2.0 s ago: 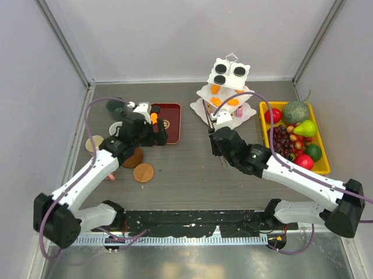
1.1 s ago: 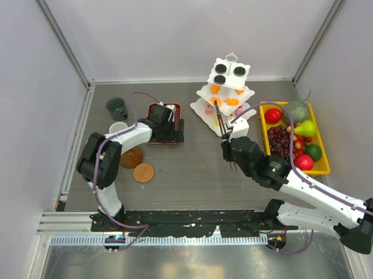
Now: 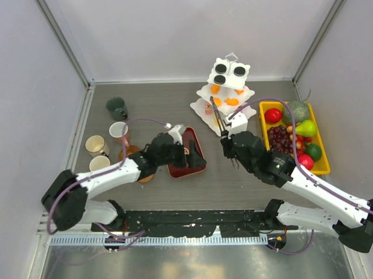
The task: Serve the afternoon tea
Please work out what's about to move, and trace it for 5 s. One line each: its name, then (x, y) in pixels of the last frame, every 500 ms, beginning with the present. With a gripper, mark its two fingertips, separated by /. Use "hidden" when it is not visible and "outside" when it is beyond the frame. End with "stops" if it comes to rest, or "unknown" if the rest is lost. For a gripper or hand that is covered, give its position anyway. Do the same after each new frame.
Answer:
metal tongs: (224, 132) (200, 139) (188, 144) (183, 145) (182, 145) (180, 144) (187, 138) (200, 123) (215, 109) (238, 100) (246, 96)
black round cookie: hidden (167, 139) (167, 139) hidden hidden hidden hidden hidden (192, 96) hidden hidden
robot's left gripper: (190, 160)/(205, 161) (125, 124)/(145, 121) (96, 130)/(121, 127) (90, 130)/(115, 126) stops
robot's right gripper: (221, 141)/(227, 139) (198, 148)/(204, 144) (185, 151)/(191, 146) (182, 155)/(189, 147) (180, 154)/(188, 146) (180, 156)/(187, 148) (182, 154)/(188, 148) (186, 144)/(192, 138) (218, 116)/(226, 111) (245, 104)/(254, 100) (244, 103)/(253, 99)

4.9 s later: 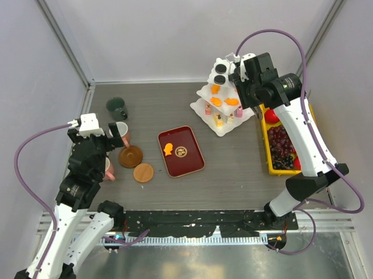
dark red tray: (181, 152) (181, 152) (181, 152) (181, 152) (181, 152) (181, 152) (181, 152) (181, 152) (177, 147) (167, 133) (159, 118)
metal tongs: (246, 96) (242, 96) (250, 93) (225, 126) (195, 145) (186, 154) (182, 158) (182, 158) (179, 153) (168, 138) (157, 121)
orange fish-shaped pastry: (168, 149) (168, 149) (168, 149) (168, 149) (168, 149) (168, 149) (168, 149) (168, 149) (166, 145) (157, 131) (148, 117)
robot's right gripper: (244, 103)/(253, 99) (241, 104)/(253, 99) (248, 102)/(262, 98) (221, 136)/(233, 130) (191, 154)/(201, 150) (181, 164)/(192, 160) (180, 165)/(194, 160) (198, 171)/(205, 169) (194, 174)/(197, 173) (177, 148)/(180, 147) (161, 128)/(166, 126)

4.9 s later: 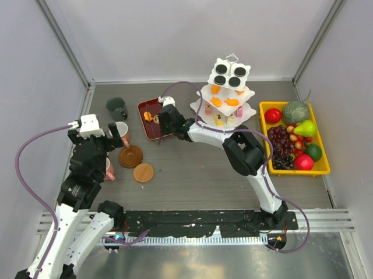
light wooden coaster: (143, 173) (143, 173) (143, 173) (148, 173) (176, 181) (189, 176) (202, 167) (215, 158) (227, 149) (227, 149) (231, 149)
robot's right gripper: (161, 128)/(165, 127) (172, 126)/(181, 122) (150, 174)/(161, 163) (149, 171)/(157, 166) (179, 175)/(189, 168) (170, 185)/(183, 174) (174, 189)/(184, 181) (209, 157)/(217, 156) (225, 145)/(230, 146) (216, 156)/(223, 155) (220, 153)/(225, 151)

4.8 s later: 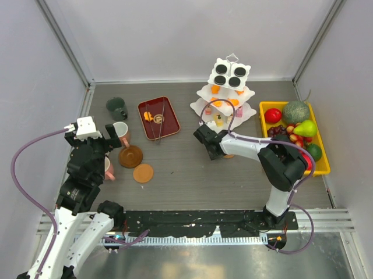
black round cookie: (234, 81) (238, 79) (243, 77) stops
light wooden coaster: (228, 149) (238, 148) (249, 146) stops
light wooden coaster: (143, 173) (143, 173) (143, 173) (143, 173) (143, 173) (143, 173) (143, 173) (156, 172) (174, 170) (191, 168) (208, 165)
robot's right gripper: (218, 155)/(225, 153) (227, 149)/(231, 148) (239, 146)/(243, 145) (242, 143)/(248, 143) (248, 157)/(248, 158) (216, 161)/(220, 161) (146, 173)/(157, 166) (148, 174)/(154, 169) (171, 172)/(176, 169) (213, 169)/(220, 166) (205, 175)/(212, 171)

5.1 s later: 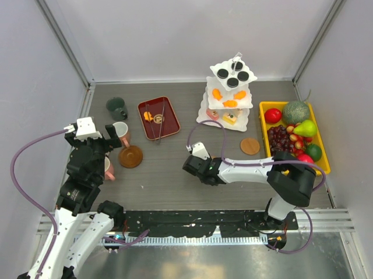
light wooden coaster: (211, 164) hidden hidden hidden (221, 148) hidden (220, 148) stops
dark wooden saucer: (131, 156) (131, 156) (131, 156) (131, 156) (131, 156) (131, 156) (131, 156) (131, 156) (131, 156) (149, 166) (156, 169)
robot's left gripper: (88, 131)/(113, 126) (88, 131)/(113, 126) (88, 131)/(113, 126) (88, 131)/(113, 126) (88, 131)/(113, 126) (88, 131)/(113, 126) (107, 137)/(130, 133) (127, 156)/(142, 153) (133, 156)/(147, 153) (155, 162)/(166, 161) (157, 156)/(173, 155)
robot's right gripper: (206, 173)/(212, 170) (215, 158)/(220, 157) (219, 150)/(224, 149) (216, 147)/(221, 146) (209, 144)/(214, 144) (197, 143)/(204, 141) (211, 140)/(226, 137) (243, 144)/(262, 143) (256, 148)/(276, 148) (265, 148)/(285, 149) (271, 149)/(292, 151)

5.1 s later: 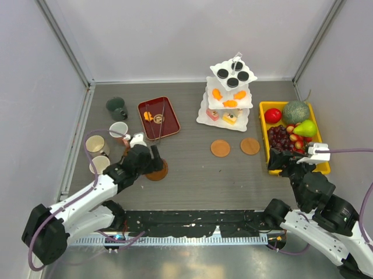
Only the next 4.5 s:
metal tongs: (157, 121) (157, 121) (157, 121) (157, 121) (157, 121) (156, 121) (153, 123) (153, 124) (153, 124) (147, 124)
dark wooden saucer: (156, 169) (162, 166) (176, 158) (185, 150) (187, 148) stops
robot's left gripper: (147, 164)/(162, 161) (148, 169)/(154, 166) (163, 159)/(164, 158) (174, 149)/(175, 149) (167, 145)/(174, 141) (158, 132)/(164, 129) (163, 124)/(170, 122) (183, 120)/(190, 118) (170, 124)/(177, 122) (159, 124)/(166, 122)

